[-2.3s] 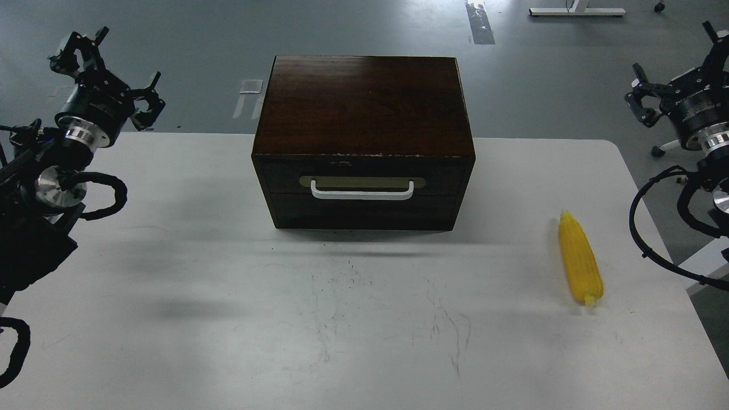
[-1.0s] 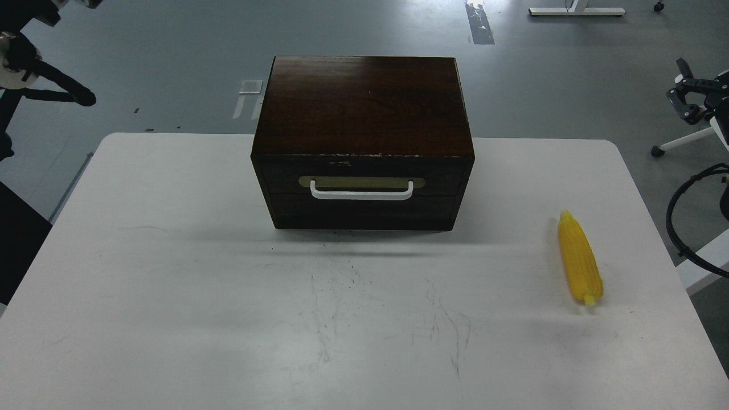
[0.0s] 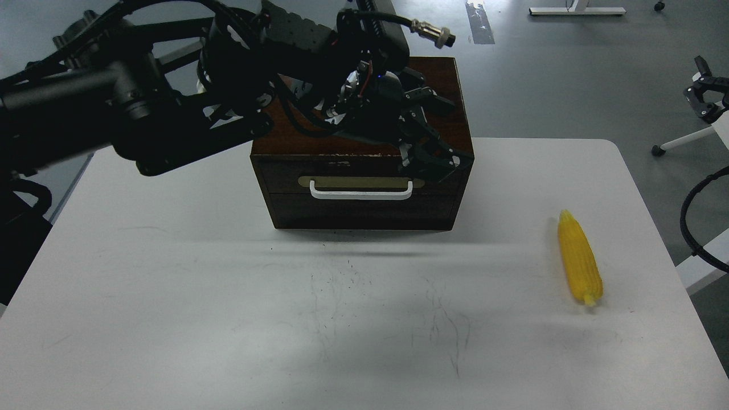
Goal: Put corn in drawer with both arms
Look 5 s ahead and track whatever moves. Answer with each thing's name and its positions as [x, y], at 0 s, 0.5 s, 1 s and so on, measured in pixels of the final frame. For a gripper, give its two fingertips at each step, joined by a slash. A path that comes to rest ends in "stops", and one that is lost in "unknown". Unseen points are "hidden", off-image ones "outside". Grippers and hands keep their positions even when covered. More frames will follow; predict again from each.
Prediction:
robot's left gripper: [478, 152]/[459, 108] [426, 206]/[423, 167] [397, 219]/[395, 182] [377, 219]/[376, 184] [364, 215]/[364, 182] [350, 212]/[351, 183] [349, 221]/[350, 192] [348, 217]/[349, 196] [349, 220]/[350, 198] [348, 235]/[350, 214] [347, 240]/[350, 217]
robot's right gripper: outside/[704, 57] outside/[720, 58] outside/[727, 57] outside/[725, 57] outside/[725, 57] outside/[726, 55] outside outside outside outside outside

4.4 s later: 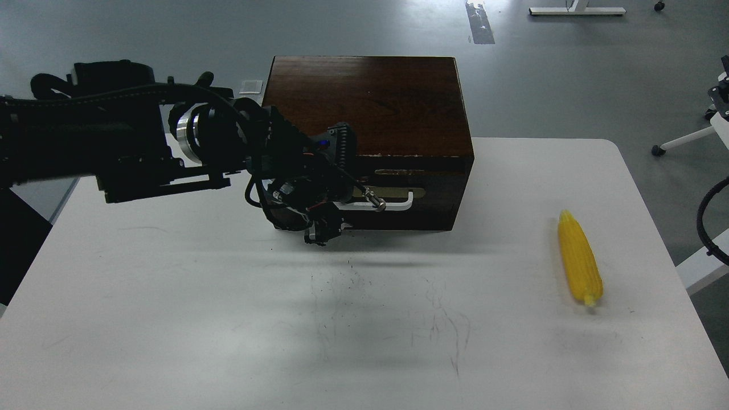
dark wooden drawer with white handle: [362, 184] [362, 187] [362, 190] [362, 193] [362, 199] stops
robot's left gripper: [349, 229]/[351, 208] [347, 238]/[350, 215] [348, 243]/[351, 220] [348, 248]/[351, 224] [349, 263]/[353, 239] [351, 278]/[359, 235] [410, 270]/[416, 211] outside/[456, 18] outside outside outside
robot's right gripper: outside outside outside outside outside outside outside outside [695, 22]/[694, 72] [601, 170]/[642, 182] [571, 247]/[605, 251]

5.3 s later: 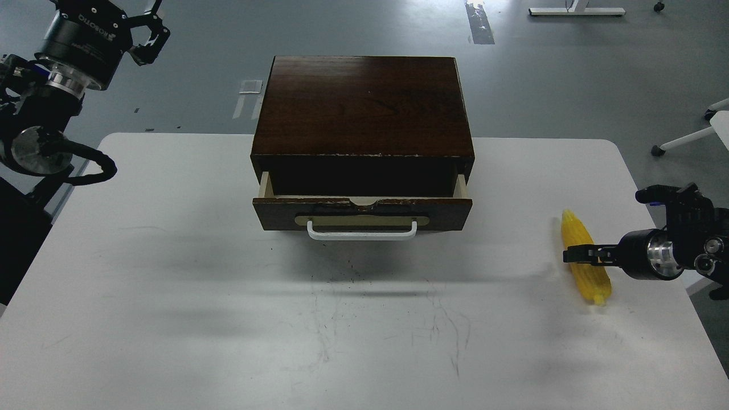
yellow corn cob: [585, 257] [583, 220] [544, 57] [411, 109] [372, 156] [377, 177] [375, 188] hidden hidden hidden hidden
robot's left gripper: outside outside outside outside outside outside outside outside outside outside outside/[142, 6]
robot's right gripper: [569, 259]/[595, 262] [574, 232]/[580, 232] [546, 68]/[551, 67] [397, 91]/[399, 86] [393, 169]/[395, 160] [392, 186]/[399, 151] [390, 181]/[403, 128] [430, 33]/[473, 16] outside outside outside/[661, 34]

